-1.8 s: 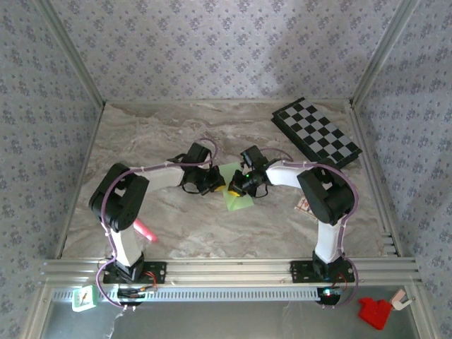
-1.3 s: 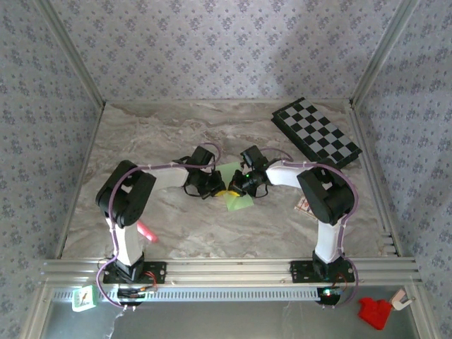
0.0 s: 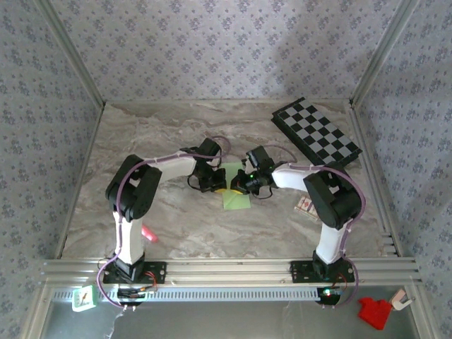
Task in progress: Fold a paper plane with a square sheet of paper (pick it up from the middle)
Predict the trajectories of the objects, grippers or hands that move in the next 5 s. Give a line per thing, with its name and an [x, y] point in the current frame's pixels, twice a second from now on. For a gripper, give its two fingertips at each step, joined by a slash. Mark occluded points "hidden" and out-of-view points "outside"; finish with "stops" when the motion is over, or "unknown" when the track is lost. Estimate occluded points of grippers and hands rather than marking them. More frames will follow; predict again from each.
robot's left gripper: [224, 190]/[224, 190] [224, 188]/[224, 188] [227, 196]/[228, 196] [229, 200]/[229, 200] [227, 202]/[228, 202] [221, 207]/[221, 207] [223, 199]/[223, 199] [228, 203]/[228, 203] [225, 205]/[225, 205] [218, 206]/[218, 206] [225, 200]/[225, 200]

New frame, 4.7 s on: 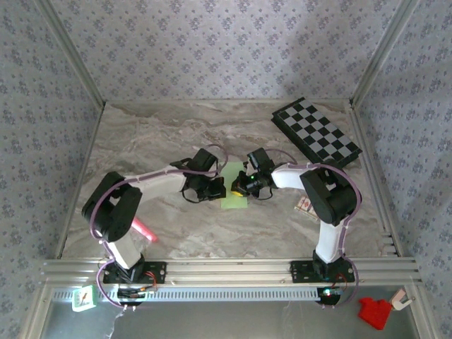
robot's left gripper: [224, 197]/[224, 197] [224, 200]/[224, 200] [224, 201]/[224, 201] [223, 201]/[223, 201] [223, 201]/[223, 201] [223, 201]/[223, 201] [226, 195]/[226, 195] [232, 195]/[232, 195] [225, 204]/[225, 204] [215, 210]/[217, 210] [226, 183]/[228, 182]
robot's right gripper: [233, 192]/[233, 192] [232, 191]/[233, 191] [229, 194]/[229, 194] [233, 193]/[234, 193] [250, 180]/[250, 180] [239, 183]/[239, 183] [239, 187]/[239, 187] [239, 187]/[239, 187] [239, 187]/[239, 187] [238, 186]/[240, 187] [237, 173]/[244, 177]

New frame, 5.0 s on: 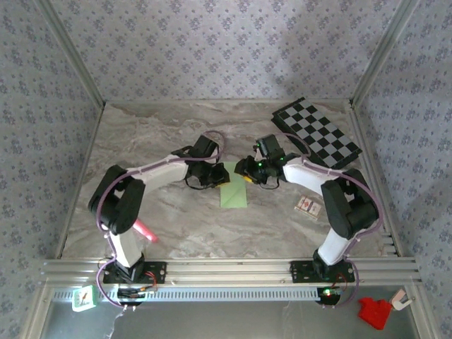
light green paper: [232, 184] [232, 184] [232, 184] [232, 184] [232, 184] [233, 180] [231, 170] [225, 151] [224, 148] [224, 150] [212, 160]
robot's left gripper: [226, 183]/[228, 182] [223, 183]/[224, 183] [221, 185]/[222, 185] [222, 185]/[222, 185] [222, 185]/[222, 185] [220, 184]/[222, 184] [197, 168]/[207, 159] [214, 163]/[223, 150] [219, 157]/[222, 150] [220, 156]/[221, 154] [212, 159]/[213, 159]
robot's right gripper: [236, 172]/[244, 177] [238, 180]/[246, 185] [233, 183]/[241, 189] [233, 185]/[240, 190] [231, 187]/[235, 191] [232, 188]/[234, 189] [233, 173]/[234, 173] [227, 150]/[228, 150] [227, 149]/[227, 150] [228, 150]/[229, 153] [252, 151]/[261, 158]

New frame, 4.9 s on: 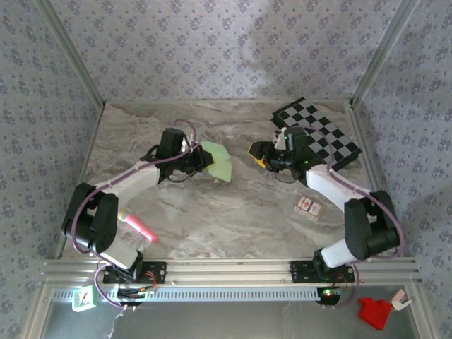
light green paper: [214, 160] [202, 159] [206, 167] [209, 169] [209, 169] [210, 170] [213, 173] [218, 178] stops
robot's left gripper: [214, 162]/[215, 162] [197, 157]/[197, 157] [201, 169]/[202, 169] [215, 174]/[228, 172] [176, 173]/[192, 163] [166, 177]/[183, 163] [176, 182]/[191, 167] [190, 186]/[205, 172] [200, 193]/[210, 184] [205, 198]/[211, 193] [209, 196]/[215, 191]
robot's right gripper: [248, 151]/[255, 158] [266, 155]/[277, 162] [269, 156]/[281, 163] [266, 160]/[278, 166] [218, 177]/[230, 180] [202, 173]/[213, 176] [213, 184]/[224, 185] [215, 178]/[225, 180] [219, 180]/[229, 183] stops

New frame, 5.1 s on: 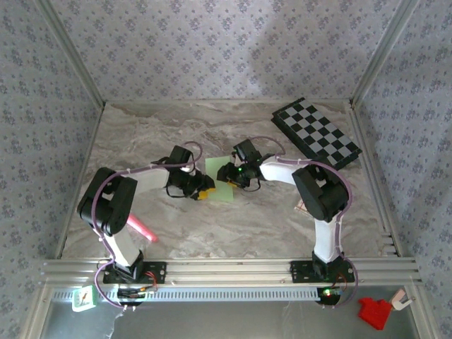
light green paper: [219, 179] [219, 179] [219, 178] [220, 178] [221, 179] [221, 180] [220, 180] [219, 181] [217, 183] [215, 187] [215, 187]
robot's left gripper: [210, 194]/[215, 190] [208, 189]/[212, 185] [209, 185]/[211, 183] [210, 184]/[210, 184] [211, 184]/[211, 183] [211, 184]/[212, 184] [211, 184]/[211, 184] [211, 184]/[211, 184] [200, 170]/[204, 165] [209, 178]/[211, 176] [207, 182]/[208, 181]
robot's right gripper: [220, 180]/[229, 183] [220, 180]/[229, 183] [220, 179]/[229, 183] [221, 175]/[236, 176] [216, 192]/[229, 182] [214, 200]/[223, 188] [216, 193]/[222, 186] [217, 192]/[219, 189] [215, 197]/[216, 196] [210, 200]/[211, 199] [213, 197]/[214, 196]

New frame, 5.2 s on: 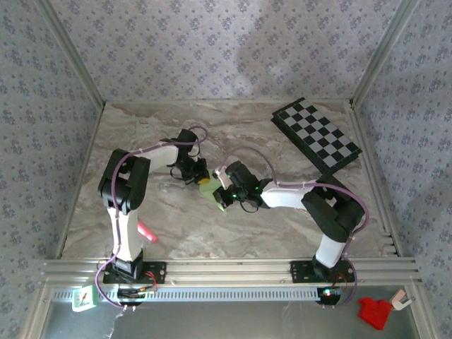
robot's left gripper: [207, 182]/[208, 181] [208, 182]/[208, 182] [208, 182]/[208, 182] [208, 182]/[208, 182] [208, 182]/[208, 182] [208, 182]/[208, 182] [203, 178]/[206, 176] [202, 185]/[203, 184] [210, 189]/[211, 188] stops

